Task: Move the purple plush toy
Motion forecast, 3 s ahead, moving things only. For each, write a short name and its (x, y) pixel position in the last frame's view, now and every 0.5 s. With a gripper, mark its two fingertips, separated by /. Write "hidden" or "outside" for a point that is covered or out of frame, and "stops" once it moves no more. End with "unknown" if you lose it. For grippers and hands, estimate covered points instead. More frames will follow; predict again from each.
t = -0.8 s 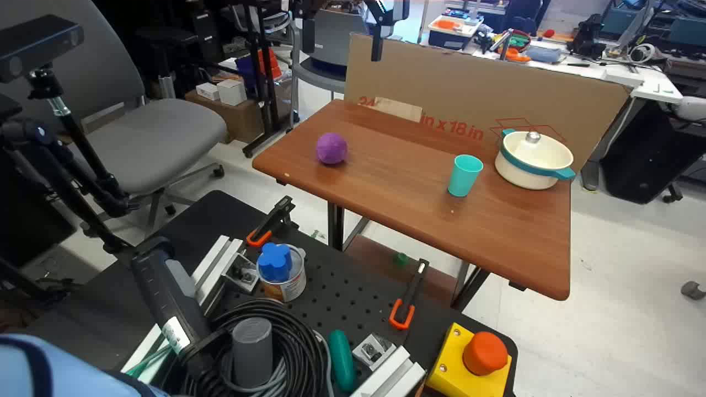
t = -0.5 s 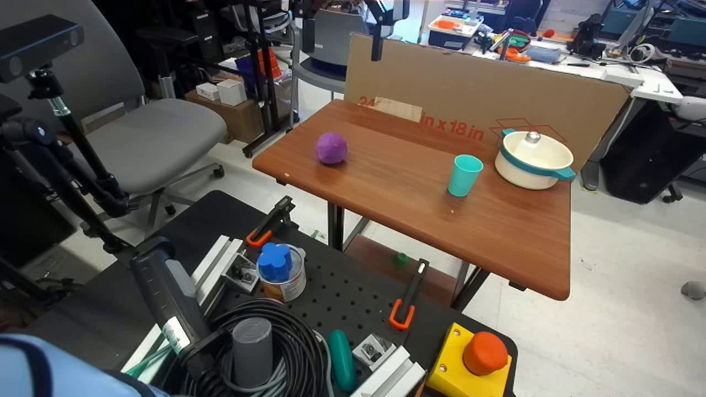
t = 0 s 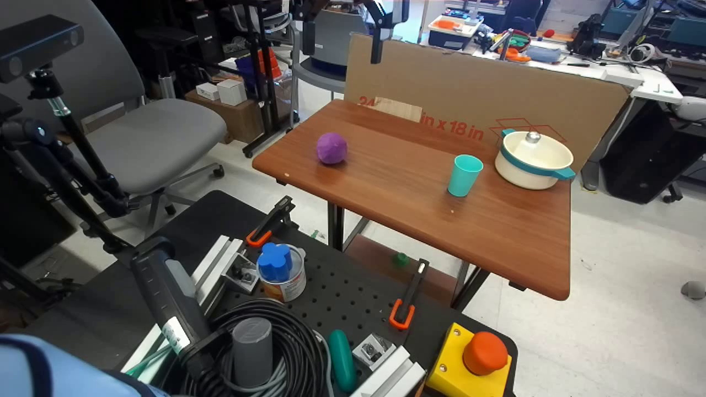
purple plush toy: (331, 148) (331, 148) (331, 148) (332, 146) (345, 132) (392, 93) (415, 114)
gripper: (374, 63)/(313, 56) (373, 112)/(326, 101) (353, 143)/(314, 131) (343, 159)/(316, 150) (349, 144)/(339, 140) (397, 106)/(389, 102) (430, 123)/(422, 119)

